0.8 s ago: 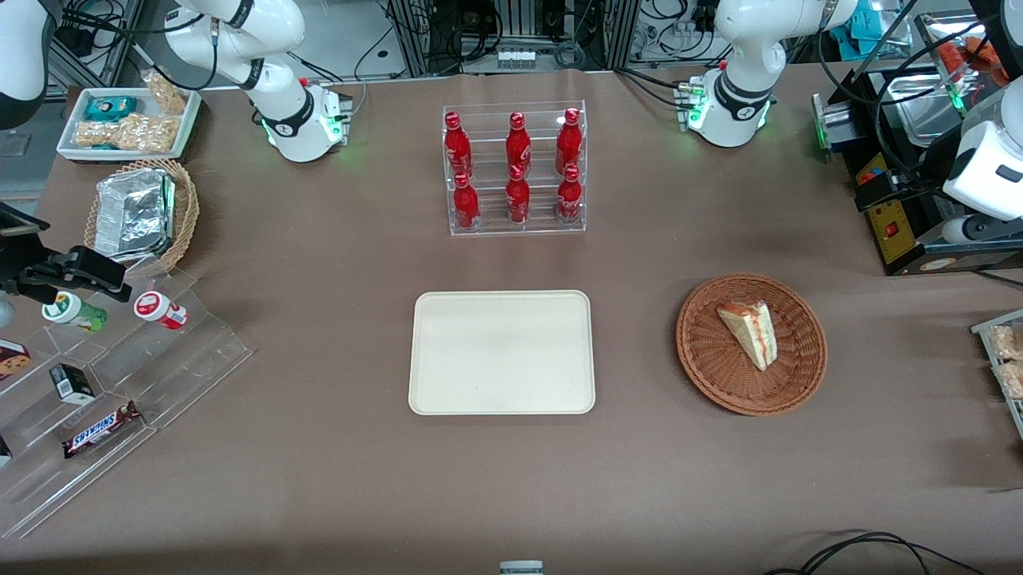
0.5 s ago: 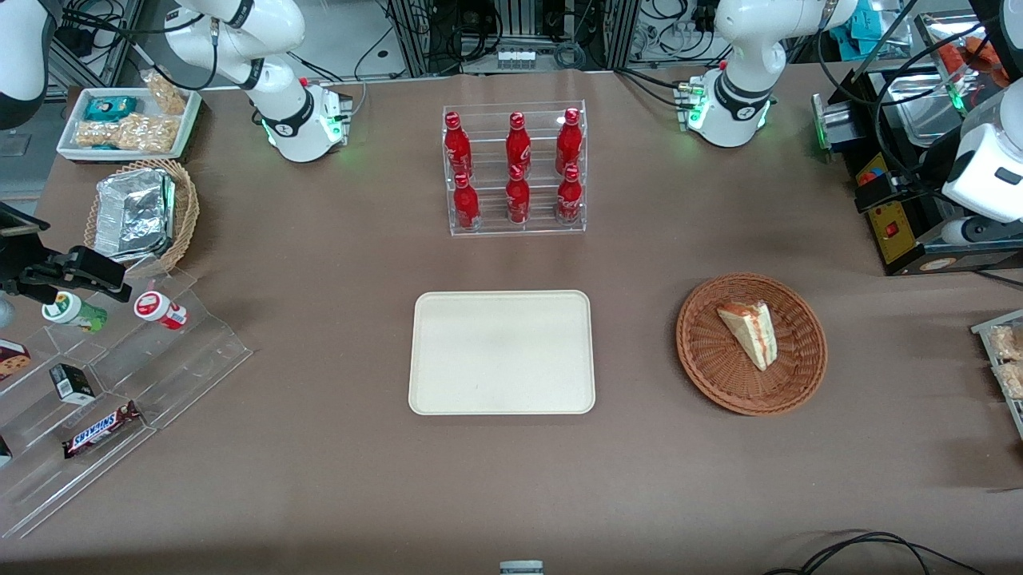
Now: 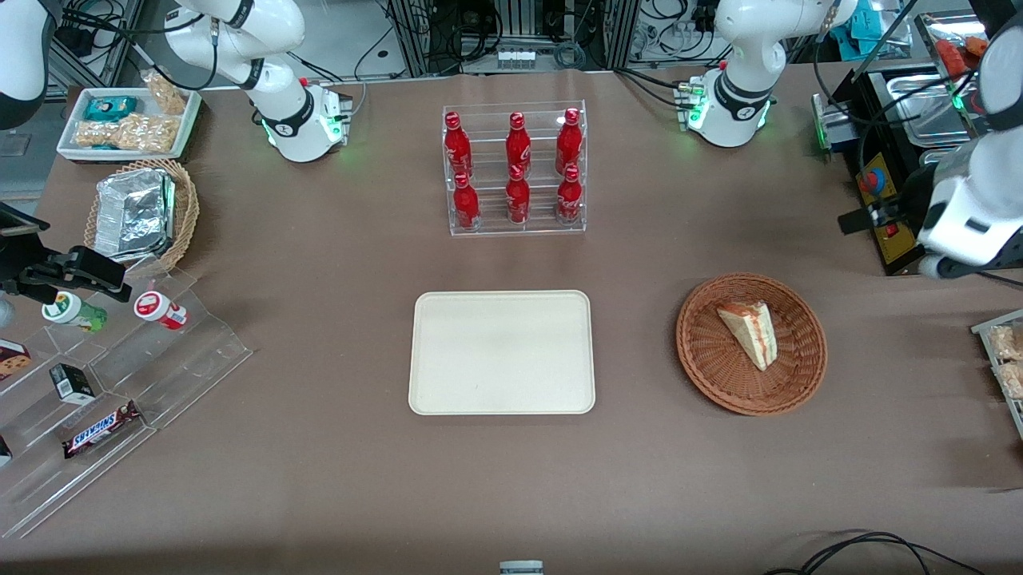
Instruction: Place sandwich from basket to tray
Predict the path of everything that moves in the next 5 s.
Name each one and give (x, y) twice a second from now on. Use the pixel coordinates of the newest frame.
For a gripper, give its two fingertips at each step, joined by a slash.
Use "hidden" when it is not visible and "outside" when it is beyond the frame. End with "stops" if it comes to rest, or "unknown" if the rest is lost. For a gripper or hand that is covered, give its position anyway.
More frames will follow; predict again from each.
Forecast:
wedge sandwich: (750, 334) (750, 334) (750, 334) (750, 334) (750, 334) (750, 334) (750, 334) (750, 334) (750, 334) (745, 340) (706, 340)
gripper: (844, 224)/(902, 204) (808, 269)/(858, 244) (772, 318)/(808, 285) (752, 332)/(785, 302) (738, 327)/(771, 298) (733, 324)/(766, 296) (734, 320)/(759, 299) (735, 320)/(759, 300) (741, 315)/(753, 305) (748, 318)/(754, 314) (703, 313)/(709, 310)

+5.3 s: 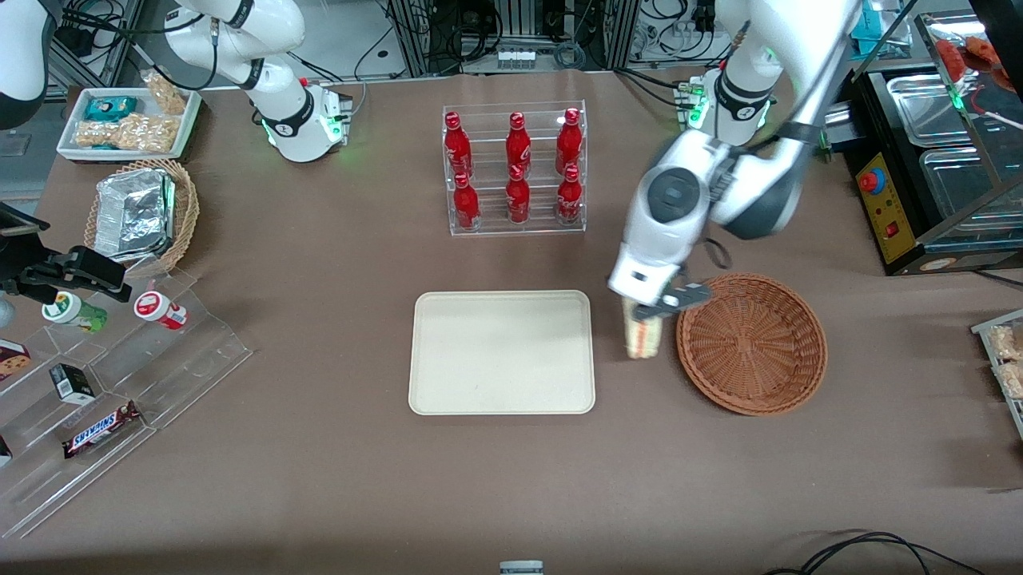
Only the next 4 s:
wedge sandwich: (643, 331) (538, 329) (512, 356) (499, 347) stops
gripper: (633, 291)/(641, 289) (534, 294)/(543, 292) (507, 323)/(517, 321) (488, 323)/(513, 318) (492, 326)/(536, 313) (603, 278)/(657, 257) (806, 194)/(870, 180) (855, 178)/(917, 165) (888, 165)/(957, 150)

